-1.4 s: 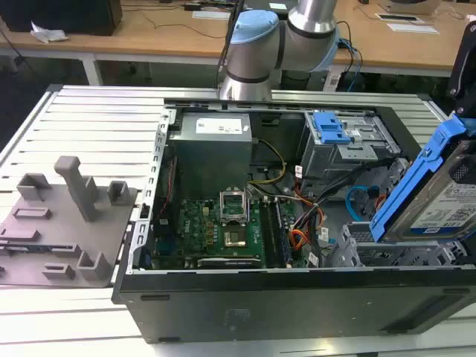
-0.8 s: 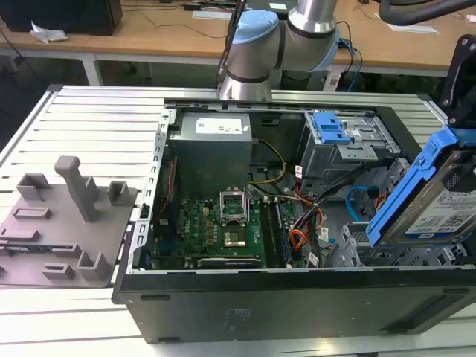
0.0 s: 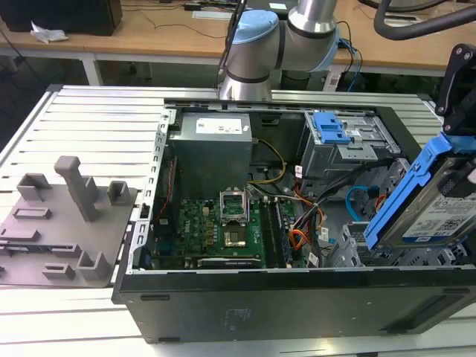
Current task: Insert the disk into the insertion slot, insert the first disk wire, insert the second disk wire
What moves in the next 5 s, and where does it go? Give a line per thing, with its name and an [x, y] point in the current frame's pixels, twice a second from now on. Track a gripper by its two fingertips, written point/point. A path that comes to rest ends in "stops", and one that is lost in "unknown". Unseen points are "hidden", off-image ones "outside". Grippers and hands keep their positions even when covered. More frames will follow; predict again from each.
hard disk in blue caddy: [440, 199] [437, 202] [435, 205] [433, 208] [431, 211] [429, 205] [427, 199] [425, 193] [423, 194] [420, 196] [417, 197]
gripper: [417, 166]/[434, 188] [413, 172]/[429, 194] [410, 177]/[425, 198] [408, 179]/[423, 201] [405, 184]/[419, 205] [403, 184]/[418, 206] [406, 178]/[421, 200] [398, 166]/[411, 185] [395, 164]/[408, 183] [392, 167]/[405, 186] [390, 166]/[402, 184]

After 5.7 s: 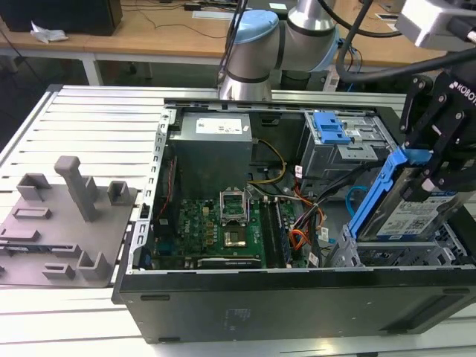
hard disk in blue caddy: [414, 199] [411, 203] [409, 206] [403, 214] [383, 245] [379, 251] stops
gripper: [383, 176]/[394, 194] [378, 183]/[390, 201] [377, 185]/[388, 203] [376, 186]/[387, 205] [376, 186]/[387, 205] [375, 184]/[389, 207] [380, 194]/[383, 198] [381, 196]/[381, 196] [385, 197]/[385, 197] [383, 206]/[383, 207] [384, 210]/[385, 211]

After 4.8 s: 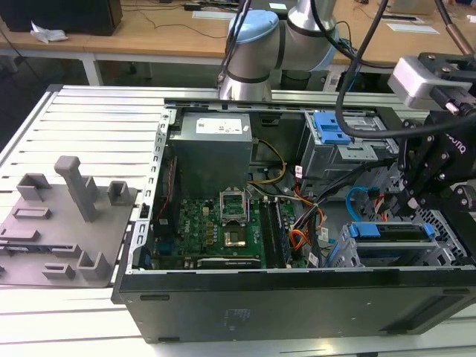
gripper: [383, 209]/[383, 209] [385, 213]/[385, 213] [384, 214]/[384, 214] [384, 214]/[384, 214] [387, 214]/[388, 214] [400, 213]/[400, 213] [406, 211]/[407, 211] [407, 209]/[408, 210] [406, 207]/[409, 213] [402, 200]/[413, 218] [396, 192]/[407, 208]

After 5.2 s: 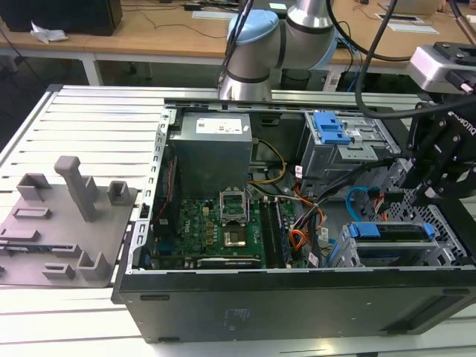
multicoloured disk power wire: [385, 203] [385, 203] [385, 203] [385, 203] [385, 203] [385, 204] [385, 204] [386, 207] [389, 212] [392, 216] [393, 216]
gripper: [392, 185]/[402, 201] [389, 183]/[399, 199] [382, 181]/[392, 196] [376, 185]/[384, 199] [371, 186]/[379, 201] [371, 187]/[378, 202] [373, 192]/[375, 197] [375, 197]/[378, 201] [381, 207]/[384, 212] [388, 213]/[390, 218] [389, 215]/[392, 220]

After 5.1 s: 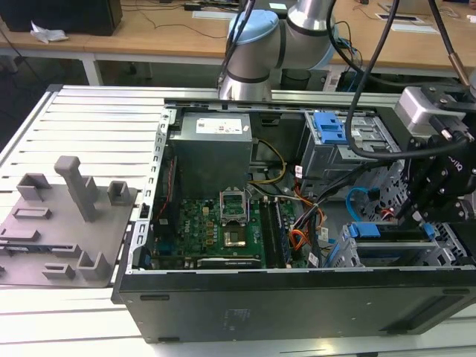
gripper: [389, 216]/[391, 221] [389, 217]/[392, 222] [389, 219]/[392, 224] [388, 219]/[392, 225] [390, 210]/[398, 224] [403, 203]/[403, 204] [397, 203]/[397, 204] [389, 204]/[389, 204] stops

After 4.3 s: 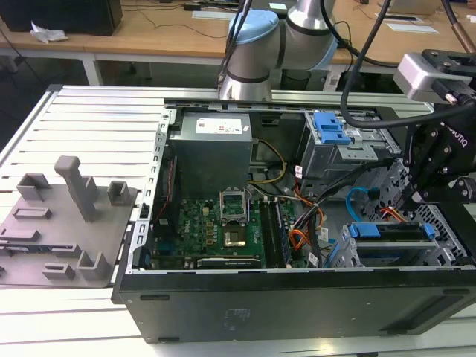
gripper: [388, 204]/[388, 204] [388, 204]/[388, 204] [388, 204]/[388, 204] [384, 198]/[392, 211] [377, 186]/[384, 198] [371, 185]/[377, 197] [362, 184]/[368, 196] [354, 187]/[360, 199] [355, 189]/[360, 199] [356, 192]/[358, 196] [357, 193]/[359, 197]

